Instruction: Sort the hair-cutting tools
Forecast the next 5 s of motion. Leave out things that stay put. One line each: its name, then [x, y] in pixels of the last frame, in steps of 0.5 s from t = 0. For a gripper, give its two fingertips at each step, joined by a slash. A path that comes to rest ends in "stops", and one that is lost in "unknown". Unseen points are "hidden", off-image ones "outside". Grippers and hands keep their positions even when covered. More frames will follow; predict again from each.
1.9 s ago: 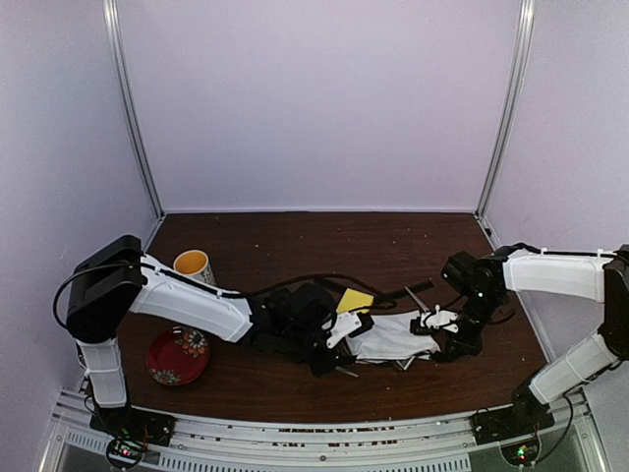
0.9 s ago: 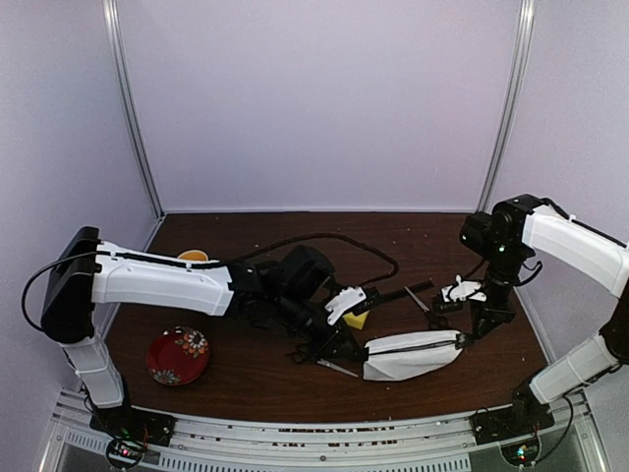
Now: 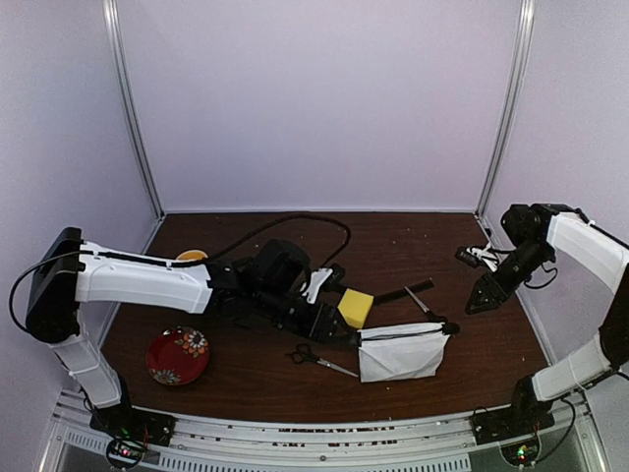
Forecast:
white zippered pouch: [403, 350] [402, 347] [402, 344] [401, 341] [398, 313] [402, 314] [401, 329] [398, 325] [397, 316] stops
robot's left gripper: [337, 333]/[352, 337] [348, 340]/[358, 339] [353, 345]/[356, 345] [349, 344]/[349, 344] [362, 303]/[363, 304] [354, 321]/[355, 321] [352, 333]/[352, 333] [345, 332]/[352, 334] [320, 279]/[332, 285] [251, 187]/[286, 202] [291, 283]/[306, 306]
robot's right gripper: [467, 311]/[475, 305] [464, 324]/[470, 324] [459, 330]/[460, 331] [459, 313]/[459, 313] [462, 293]/[462, 293] [461, 293]/[461, 293] [458, 308]/[458, 308] [458, 309]/[458, 309] [471, 291]/[474, 287] [471, 222]/[493, 206] [421, 274]/[426, 261]

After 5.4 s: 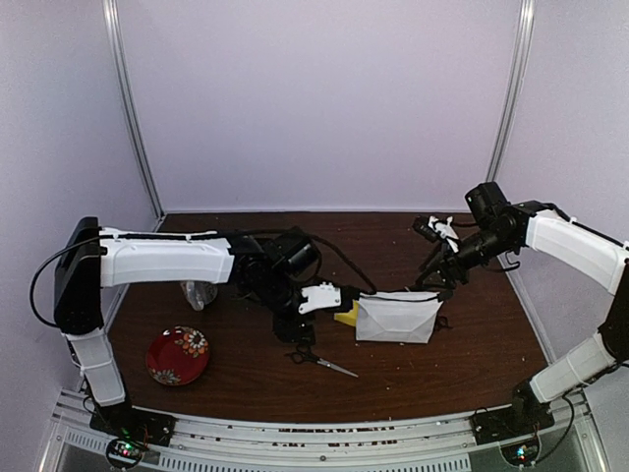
robot's left gripper: [312, 320]/[313, 344] [322, 341]/[318, 361] [318, 348]/[314, 363] [313, 354]/[309, 363] [304, 357]/[303, 363] [307, 326]/[308, 336] [283, 327]/[288, 338] [286, 339]/[290, 348] [287, 342]/[289, 346] [286, 351]/[286, 352] [288, 348]/[288, 348]
robot's right gripper: [417, 283]/[420, 270] [419, 284]/[423, 269] [419, 284]/[423, 269] [419, 286]/[423, 270] [424, 280]/[427, 265] [429, 281]/[432, 267] [420, 293]/[422, 279] [419, 294]/[422, 280] [421, 289]/[423, 274] [406, 298]/[402, 279] [361, 340]/[352, 318]

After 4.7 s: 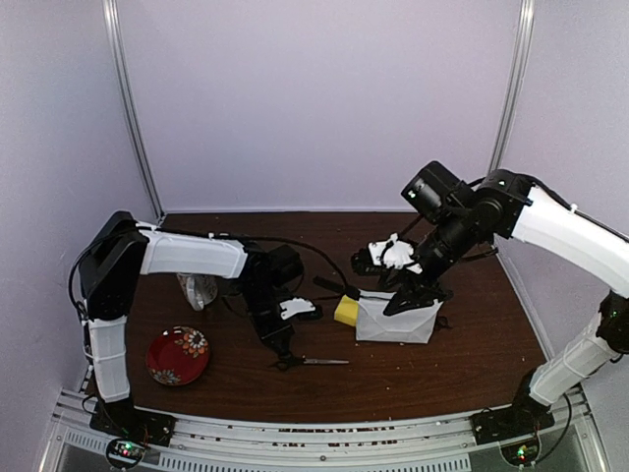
white zippered pouch: [397, 316] [397, 316] [397, 316] [397, 316] [397, 316] [397, 316] [397, 316] [397, 316] [397, 319] [396, 329] [385, 344]
black-handled scissors: [309, 362] [321, 345] [323, 347] [324, 346] [324, 345] [325, 346] [394, 288] [445, 263] [442, 265] [434, 273] [411, 297]
robot's left gripper: [284, 354]/[284, 354] [298, 344]/[298, 344] [303, 344]/[304, 344] [303, 345]/[304, 345] [305, 347]/[305, 347] [302, 345]/[307, 345] [322, 272]/[332, 273] [339, 277]/[350, 274] [347, 290]/[354, 288] [349, 308]/[350, 308] [326, 330]/[326, 330]
robot's right gripper: [386, 314]/[379, 291] [346, 348]/[337, 327] [344, 344]/[337, 331] [343, 333]/[338, 323] [343, 330]/[339, 323] [345, 330]/[345, 330] [410, 288]/[410, 288] [461, 275]/[461, 275] [455, 276]/[455, 275] [449, 281]/[449, 281] [428, 307]/[428, 307]

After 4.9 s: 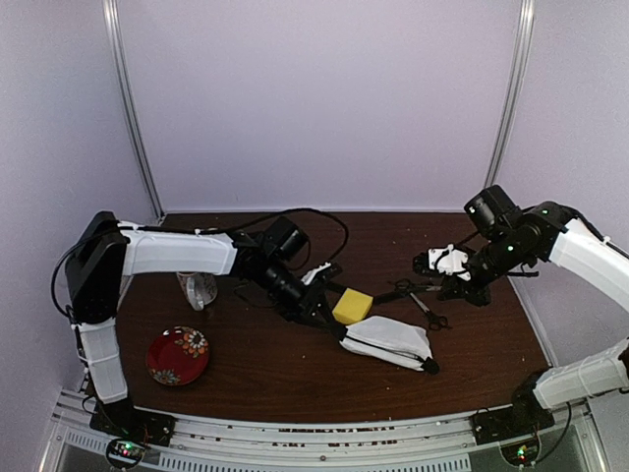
white zippered pouch: [387, 343] [379, 346] [378, 345] [377, 345] [378, 341] [379, 340] [377, 341] [375, 340] [371, 340] [357, 346] [330, 354]
black-handled scissors: [421, 287] [384, 326] [382, 338] [382, 340] [376, 337] hidden hidden [374, 341] [372, 341] hidden [325, 361]
robot's left gripper: [335, 328]/[335, 328] [319, 333]/[319, 333] [322, 330]/[322, 329] [323, 329]/[323, 329] [328, 322]/[328, 322] [331, 318]/[331, 318] [328, 320]/[328, 320] [322, 321]/[322, 321] [319, 320]/[320, 320] [309, 323]/[309, 323] [277, 332]/[277, 332]
robot's right gripper: [438, 297]/[438, 296] [407, 322]/[407, 321] [408, 337]/[408, 336] [413, 337]/[413, 336] [396, 331]/[396, 330] [382, 332]/[382, 327] [394, 335]/[395, 316] [435, 354]/[438, 335] [431, 367]/[432, 350] [423, 358]/[423, 358] [401, 341]/[402, 333]

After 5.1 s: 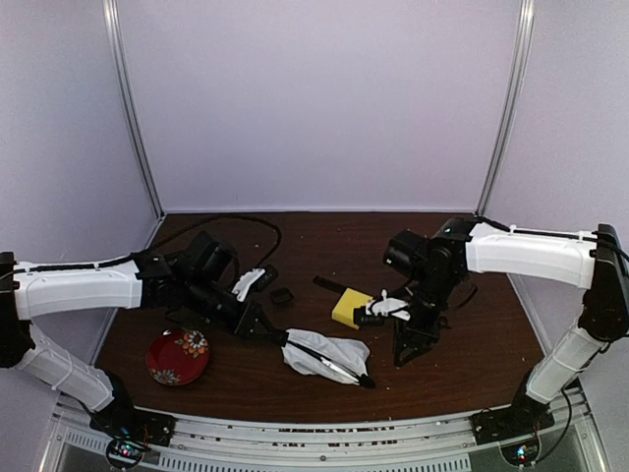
white zippered pouch: [324, 356] [323, 360] [322, 359] [320, 362] [320, 355] [320, 348] stops
robot's left gripper: [275, 336]/[275, 336] [269, 345]/[270, 346] [266, 344]/[267, 344] [260, 338]/[260, 338] [256, 333]/[257, 333] [255, 332]/[255, 333] [242, 305]/[254, 310] [203, 180]/[244, 189] [207, 213]/[247, 226] [203, 194]/[241, 211] [207, 198]/[243, 216]
robot's right gripper: [397, 364]/[396, 352] [374, 389]/[374, 374] [375, 383]/[375, 383] [382, 373]/[382, 373] [380, 343]/[380, 343] [389, 341]/[390, 339] [404, 317]/[405, 311] [428, 254]/[452, 224] [423, 299]/[433, 284] [423, 313]/[431, 302] [427, 313]/[432, 306]

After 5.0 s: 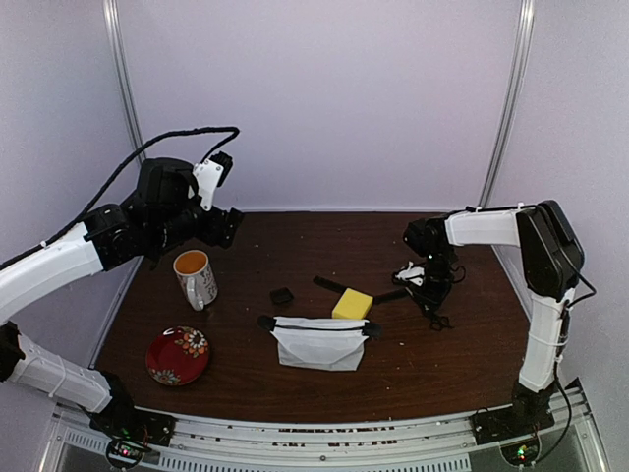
black-handled thinning shears: [429, 310] [430, 312] [434, 311] [425, 321] [426, 324] [427, 330] [428, 336] [426, 332] [400, 296] [383, 296] [384, 297]
robot's left gripper: [207, 198]/[243, 217] [208, 199]/[244, 218] [219, 203]/[250, 222] [291, 269]/[301, 310] [393, 294]/[388, 339] [411, 315]/[402, 336] [403, 325]/[398, 337] [400, 334]/[399, 335] [385, 306]/[385, 308] [363, 316]/[363, 317] [368, 313]/[368, 315]
robot's right gripper: [427, 314]/[432, 307] [434, 315]/[436, 312] [437, 314]/[439, 310] [426, 327]/[427, 325] [419, 335]/[420, 333] [418, 340]/[419, 338] [420, 342]/[420, 340] [421, 340]/[421, 336] [439, 285]/[438, 272] [424, 287]/[419, 269] [410, 288]/[409, 285]

